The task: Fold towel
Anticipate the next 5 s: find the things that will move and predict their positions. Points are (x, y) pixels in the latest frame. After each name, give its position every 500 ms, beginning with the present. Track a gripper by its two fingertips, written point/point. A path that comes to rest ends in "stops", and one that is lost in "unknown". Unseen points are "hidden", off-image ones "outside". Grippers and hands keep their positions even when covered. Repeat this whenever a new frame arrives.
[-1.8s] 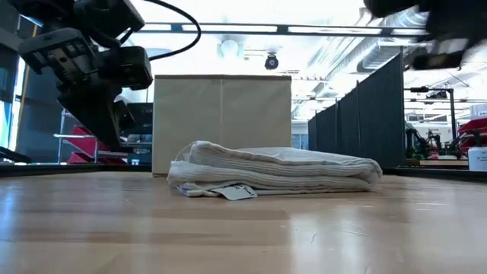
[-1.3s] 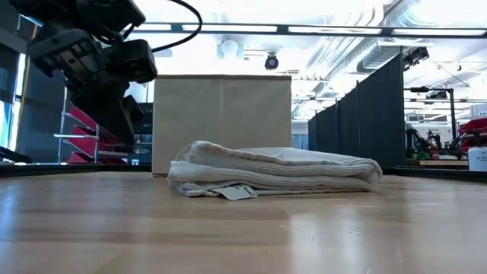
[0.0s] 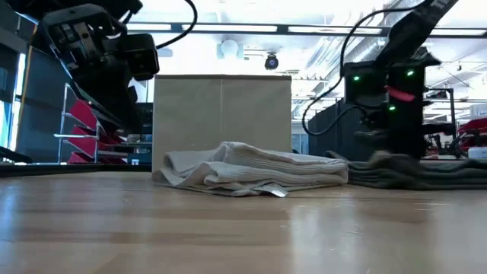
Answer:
white folded towel: (248, 170) (248, 170) (248, 170) (246, 170) (244, 170) (245, 172) (253, 174) (259, 171) (286, 161) (317, 148) (371, 111)
dark green folded towel: (420, 173) (405, 171) (390, 170) (381, 170) (376, 170) stops
robot's left gripper: (137, 124)/(137, 124) (117, 115)/(117, 115) (134, 113)/(134, 113) (138, 107)/(138, 107) (139, 108)/(139, 108) (136, 109)/(136, 109) (132, 112)/(132, 112) (133, 112)/(133, 112) (132, 115)/(132, 115) (126, 123)/(126, 123) (125, 128)/(125, 128)
robot's right gripper: (383, 186)/(383, 186) (360, 174)/(360, 174) (360, 173)/(360, 173) (341, 184)/(341, 184) (320, 145)/(320, 145) (314, 190)/(314, 190) (309, 135)/(310, 136) (307, 161)/(324, 166) (296, 205)/(308, 206) (343, 117)/(345, 118) (353, 63)/(355, 64)

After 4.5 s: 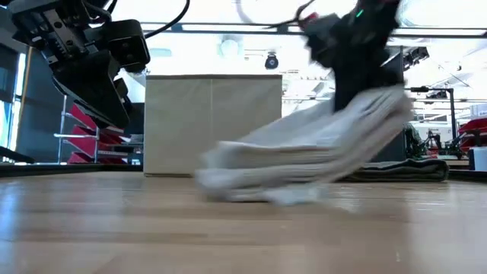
white folded towel: (312, 151) (373, 112) (348, 98) (339, 121) (361, 136) (382, 147) (389, 156) stops
dark green folded towel: (376, 170) (376, 170) (376, 170) (376, 170) (392, 170) (406, 170) stops
robot's left gripper: (126, 122)/(126, 122) (126, 127)/(126, 127) (123, 130)/(123, 130) (132, 132)/(132, 132) (129, 137)/(129, 137) (130, 137)/(130, 137) (126, 133)/(126, 133) outside outside outside outside
robot's right gripper: (337, 124)/(339, 126) (355, 65)/(357, 67) (339, 61)/(341, 63) (330, 90)/(332, 91) (376, 129)/(379, 129) (404, 143)/(409, 142) (382, 124)/(401, 122) (355, 86)/(368, 94) (359, 109)/(373, 113) (356, 125)/(372, 135) (341, 99)/(353, 117)

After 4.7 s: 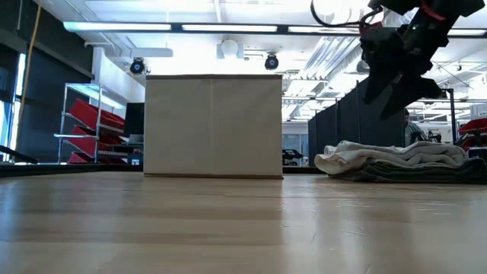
grey checked towel: hidden (53, 133) (278, 143) (240, 154) (215, 166) (205, 170) (205, 170) (205, 170) (209, 162) (214, 151) (214, 147)
robot's left gripper: outside (124, 86)/(124, 86) (217, 55)/(217, 51) (109, 84)/(98, 71) (97, 94)/(82, 76) (123, 88)/(114, 67) (128, 89)/(120, 68) (127, 81)/(118, 56) (125, 83)/(116, 59) (162, 71)/(155, 51) (200, 47)/(195, 23)
robot's right gripper: (352, 119)/(367, 131) (340, 73)/(347, 95) (334, 59)/(340, 83) (338, 67)/(342, 90) (278, 129)/(287, 144) (258, 162)/(266, 173) (263, 164)/(263, 164) (253, 155)/(261, 162) (259, 177)/(261, 179) (209, 69)/(209, 69) (210, 48)/(210, 48)

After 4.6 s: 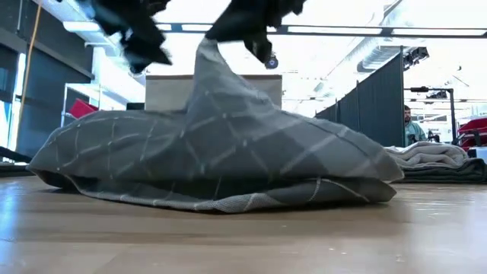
grey checked towel: (215, 149) (214, 147) (213, 144) (214, 137) (200, 124) (169, 121) (153, 126) (153, 127) (153, 129) (157, 128) (156, 125)
robot's left gripper: (181, 52)/(175, 30) (196, 53)/(191, 29) (211, 56)/(203, 29) (209, 43)/(208, 42) outside outside outside outside (55, 12)/(55, 11) (91, 2)/(91, 2) outside
robot's right gripper: (208, 56)/(208, 56) (212, 48)/(212, 48) (208, 41)/(208, 41) (211, 44)/(212, 48) (290, 30)/(290, 38) (329, 124)/(327, 129) (294, 154)/(294, 157) (287, 196)/(285, 195) (286, 180)/(286, 180) (298, 78)/(298, 78) (301, 151)/(296, 150)

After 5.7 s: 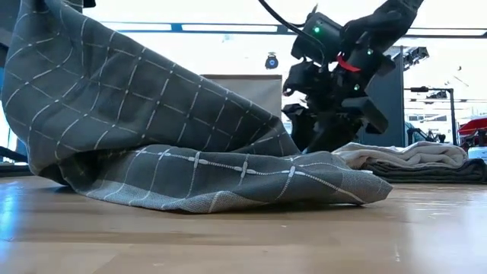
grey checked towel: (154, 124) (153, 125) (164, 120) (196, 105) (201, 82) (216, 70) (242, 59) (253, 74) (250, 107) (244, 97) (237, 82)
robot's right gripper: (290, 181)/(277, 175) (290, 210)/(286, 207) (281, 150)/(281, 150) outside outside outside outside outside outside outside outside

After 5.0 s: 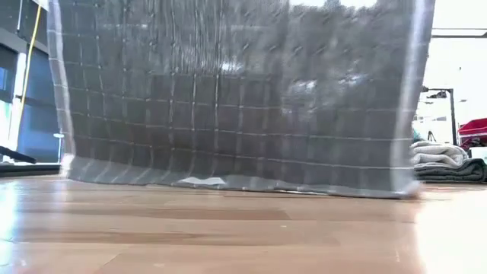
grey checked towel: (237, 82) (126, 110) (82, 127) (141, 126) (196, 118) (192, 108) (188, 108) (197, 118) (205, 128) (175, 146) (148, 155)
robot's left gripper: outside outside outside outside outside outside outside outside (158, 21)/(158, 21) (53, 75)/(53, 75) (9, 75)/(8, 75)
robot's right gripper: outside outside outside outside outside (223, 73)/(224, 73) (180, 22)/(184, 33) outside (283, 35)/(277, 47) (319, 77)/(312, 89) (284, 155)/(284, 162)

